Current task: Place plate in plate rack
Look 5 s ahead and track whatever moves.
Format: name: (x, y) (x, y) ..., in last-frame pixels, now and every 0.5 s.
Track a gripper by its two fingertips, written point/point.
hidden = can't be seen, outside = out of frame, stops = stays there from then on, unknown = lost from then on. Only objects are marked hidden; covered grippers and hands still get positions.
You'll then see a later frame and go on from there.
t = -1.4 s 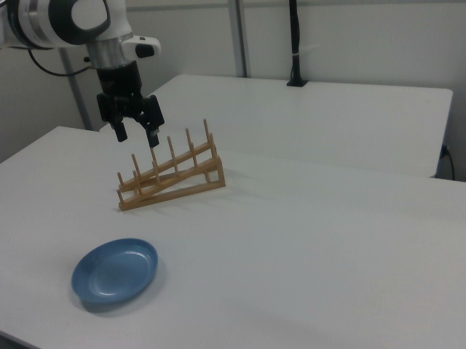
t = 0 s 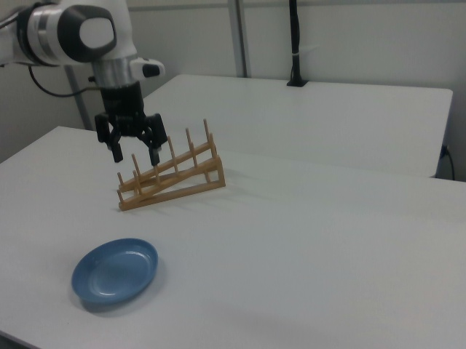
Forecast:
blue plate: (115, 271) (115, 271) (118, 270) (122, 268) (125, 267) (125, 229) (123, 184) (131, 150) (147, 122) (158, 109) (161, 119)
black robot gripper: (119, 161)/(155, 164) (132, 210)/(171, 210) (142, 231)/(172, 230) (152, 247)/(170, 247) (161, 263)/(169, 263) (159, 222)/(165, 222) (155, 171)/(160, 171) (156, 137)/(161, 136) (161, 114)/(165, 111) (165, 102)/(169, 99) (166, 111)/(169, 107)

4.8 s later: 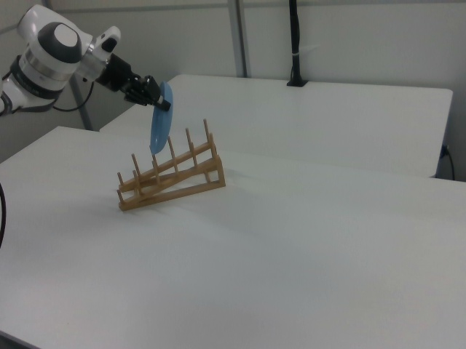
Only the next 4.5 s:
blue plate: (162, 118) (161, 121) (160, 123) (161, 122) (162, 128) (163, 138) (165, 147) stops
black robot gripper: (166, 110)/(170, 106) (165, 112)/(168, 108) (164, 113)/(167, 109) (166, 110)/(168, 105) (162, 112)/(168, 105) (156, 117)/(167, 106) (150, 122)/(165, 108) (139, 123)/(161, 115) (128, 123)/(156, 123) (120, 124)/(153, 129)

